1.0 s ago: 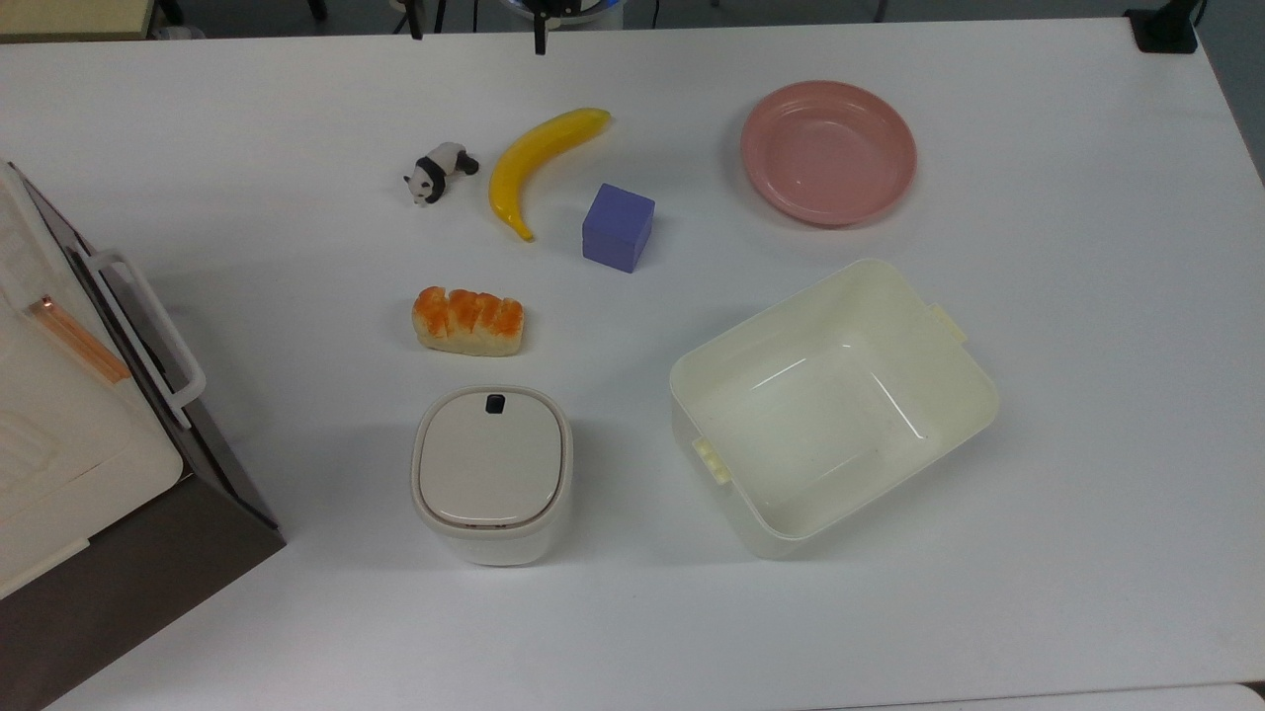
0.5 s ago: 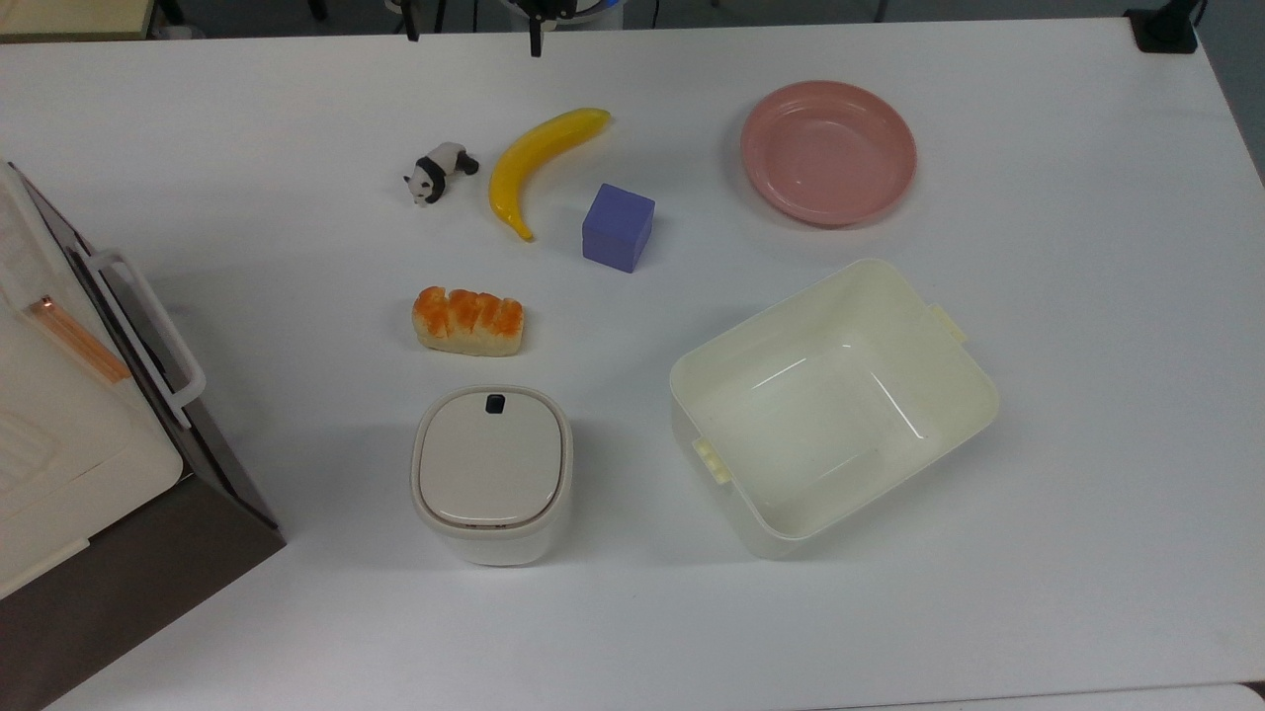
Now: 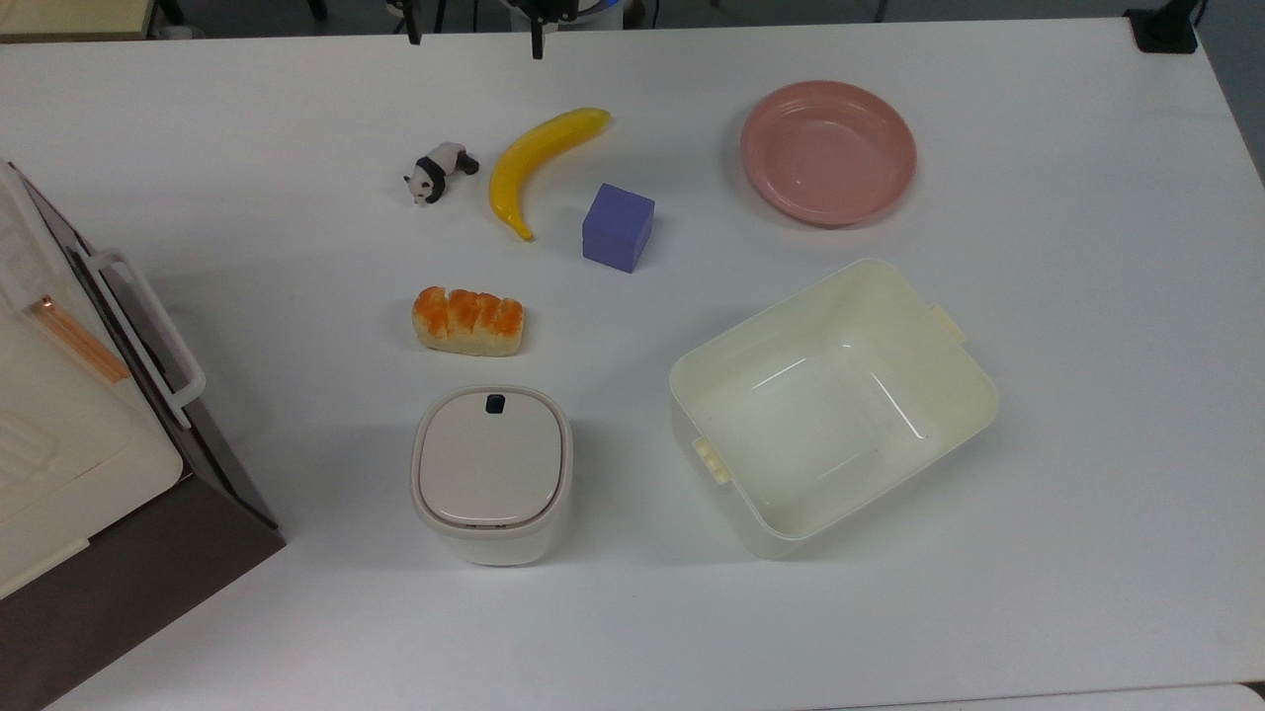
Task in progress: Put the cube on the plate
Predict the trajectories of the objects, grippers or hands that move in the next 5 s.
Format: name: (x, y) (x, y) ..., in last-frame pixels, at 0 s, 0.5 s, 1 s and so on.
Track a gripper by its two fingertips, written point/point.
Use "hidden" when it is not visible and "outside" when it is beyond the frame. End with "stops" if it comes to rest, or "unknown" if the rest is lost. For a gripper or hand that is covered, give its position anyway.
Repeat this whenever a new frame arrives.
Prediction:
purple cube: (619, 227) (619, 227) (619, 227) (619, 227) (619, 227) (619, 227) (619, 227) (624, 227) (709, 156) (808, 111) (798, 123)
gripper: (422, 36)/(532, 51) (432, 51)/(542, 58) (504, 82)/(607, 76) (579, 132)/(671, 130) (594, 149)/(679, 167) (589, 177)/(668, 205) (587, 191)/(663, 219) (598, 222)/(649, 235) (679, 164)/(726, 154) (795, 122)/(834, 102) (831, 113)/(894, 78)

